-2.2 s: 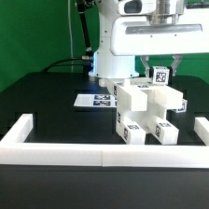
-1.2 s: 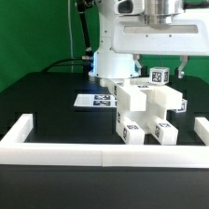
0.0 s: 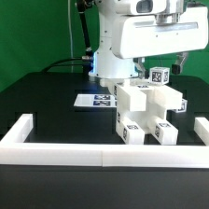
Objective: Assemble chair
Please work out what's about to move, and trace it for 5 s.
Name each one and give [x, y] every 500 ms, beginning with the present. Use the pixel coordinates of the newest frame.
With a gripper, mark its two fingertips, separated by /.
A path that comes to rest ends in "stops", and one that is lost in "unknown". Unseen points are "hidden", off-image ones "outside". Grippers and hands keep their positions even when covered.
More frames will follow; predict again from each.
gripper: [147, 78]/[174, 74] [147, 79]/[166, 74] [151, 78]/[162, 76] [152, 77]/[166, 77] [153, 77]/[166, 78] [151, 77]/[169, 79] [146, 76]/[179, 77] [146, 78]/[178, 75] [146, 79]/[173, 75] [151, 78]/[166, 75] [152, 78]/[165, 76]

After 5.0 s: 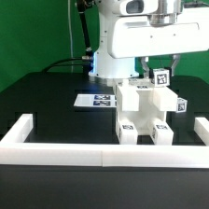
gripper: [152, 78]/[165, 76] [151, 77]/[166, 77] [151, 77]/[168, 78] [145, 77]/[177, 77] [147, 78]/[177, 76] [147, 79]/[173, 75] [153, 78]/[166, 76] [153, 78]/[167, 77] [155, 77]/[169, 78] [151, 77]/[175, 78] [147, 77]/[180, 77]

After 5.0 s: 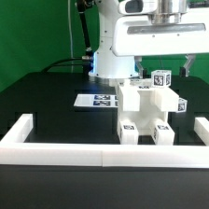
gripper: [147, 77]/[180, 77] [148, 79]/[177, 76] [149, 79]/[171, 75] [155, 78]/[166, 77] [154, 78]/[168, 78] [155, 78]/[169, 79] [149, 77]/[179, 78] [148, 78]/[180, 76] [150, 79]/[175, 76] [154, 79]/[170, 76] [156, 78]/[169, 77]

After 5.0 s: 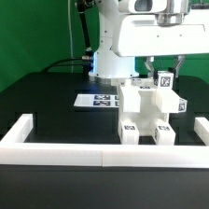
gripper: [156, 78]/[169, 77] [156, 78]/[171, 78] [154, 77]/[174, 78] [151, 77]/[183, 77] [151, 79]/[181, 76] [153, 79]/[175, 75] [157, 79]/[167, 76] [157, 78]/[168, 77] [156, 78]/[170, 78] [155, 78]/[170, 78] [149, 73]/[179, 74]

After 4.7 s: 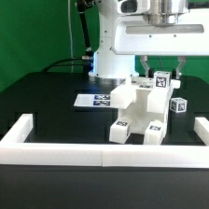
gripper: [155, 78]/[170, 78] [150, 67]/[183, 68] [160, 58]/[192, 58] [161, 59]/[193, 59] [168, 61]/[199, 62] [170, 66]/[199, 68] [170, 69]/[198, 70] [171, 74]/[197, 76] [171, 79]/[197, 82] [169, 87]/[194, 92] [168, 94]/[193, 99]

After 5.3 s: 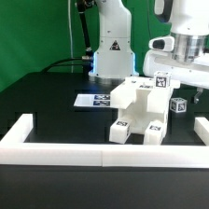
white cube nut with tags: [179, 105] [179, 105] [179, 105] [179, 105] [178, 105] [178, 104] [181, 95] [185, 79] [184, 70] [179, 67] [168, 60]
gripper: [168, 96]/[192, 102] [166, 100]/[190, 106] [166, 99]/[190, 105] [165, 99]/[188, 106] [168, 100]/[186, 106] [172, 101]/[183, 104] [174, 96]/[185, 99] [180, 77]/[192, 79] [179, 69]/[191, 70] [169, 61]/[182, 62] [161, 58]/[175, 58]

